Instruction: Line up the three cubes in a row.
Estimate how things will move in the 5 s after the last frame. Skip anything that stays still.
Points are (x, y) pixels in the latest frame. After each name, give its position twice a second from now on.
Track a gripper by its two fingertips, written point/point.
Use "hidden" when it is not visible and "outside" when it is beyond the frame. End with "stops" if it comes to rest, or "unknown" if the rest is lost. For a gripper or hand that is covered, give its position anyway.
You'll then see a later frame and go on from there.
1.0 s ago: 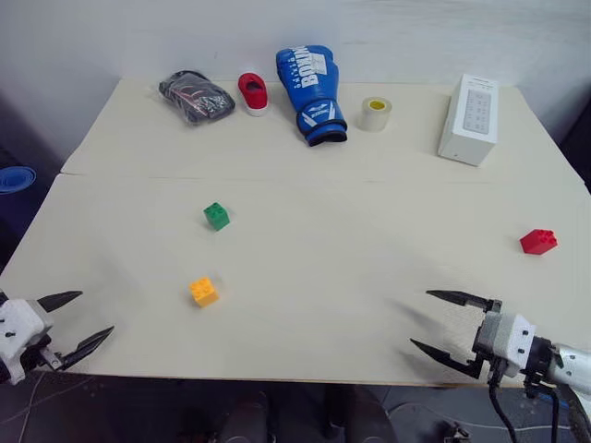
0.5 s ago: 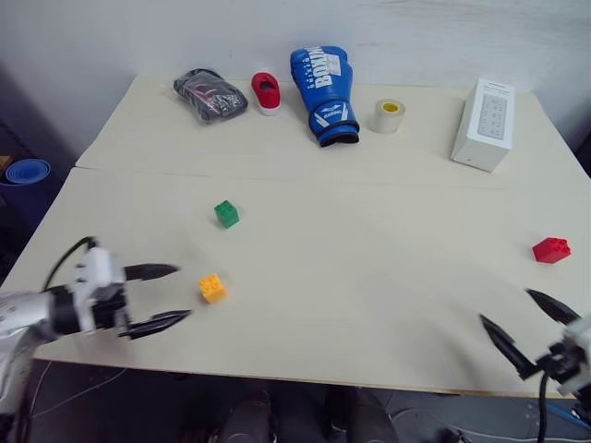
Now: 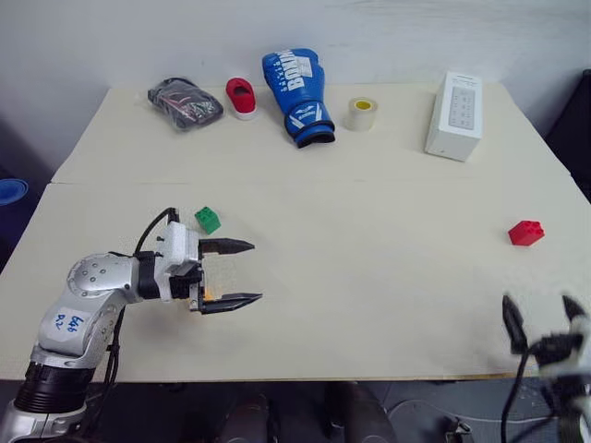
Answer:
red cube: (526, 233) (533, 234) (535, 234) (423, 241) (357, 283) (358, 283) (358, 283) (363, 285) (360, 283) (367, 284) (366, 283)
green cube: (208, 220) (210, 219) (211, 219) (202, 221) (211, 219) (209, 219) (208, 219) (215, 216) (217, 216) (264, 216) (289, 251)
left gripper: (256, 246)/(263, 295) (272, 242)/(278, 293) (276, 250)/(283, 299) (265, 250)/(272, 298) (255, 257)/(260, 306) (171, 255)/(190, 293) (87, 253)/(120, 279) (161, 205)/(186, 230) (216, 207)/(231, 225) (263, 210)/(269, 229) (288, 243)/(292, 264)
right gripper: (563, 294)/(505, 293) (546, 231)/(514, 226) (539, 231)/(513, 226) (409, 232)/(404, 251) (342, 275)/(346, 295) (369, 255)/(369, 289) (397, 235)/(392, 283) (410, 226)/(391, 270) (414, 250)/(393, 296) (438, 256)/(417, 302) (432, 260)/(414, 310)

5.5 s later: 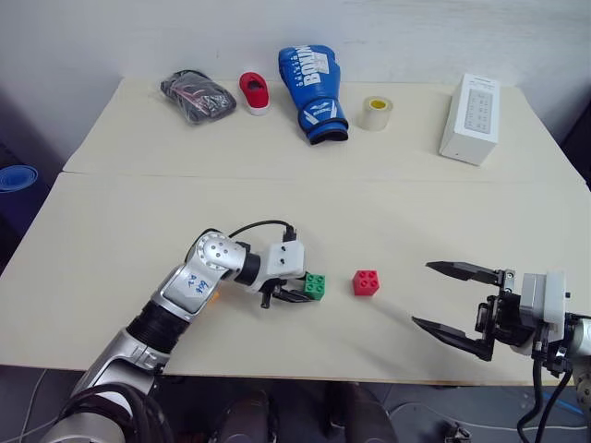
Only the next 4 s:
yellow cube: (206, 291) (207, 290) (212, 289) (200, 294) (211, 289) (206, 292) (225, 283) (237, 285) (238, 282)
left gripper: (312, 276)/(315, 298) (314, 268)/(316, 297) (330, 246)/(329, 291) (170, 237)/(187, 275) (136, 299)/(157, 334) (207, 279)/(221, 309) (228, 271)/(233, 293) (242, 272)/(241, 296) (248, 268)/(242, 297)
right gripper: (425, 264)/(411, 317) (426, 264)/(412, 317) (424, 269)/(412, 321) (404, 268)/(398, 321) (389, 266)/(386, 321) (394, 269)/(389, 322) (405, 274)/(397, 326) (409, 278)/(402, 330) (410, 271)/(401, 322)

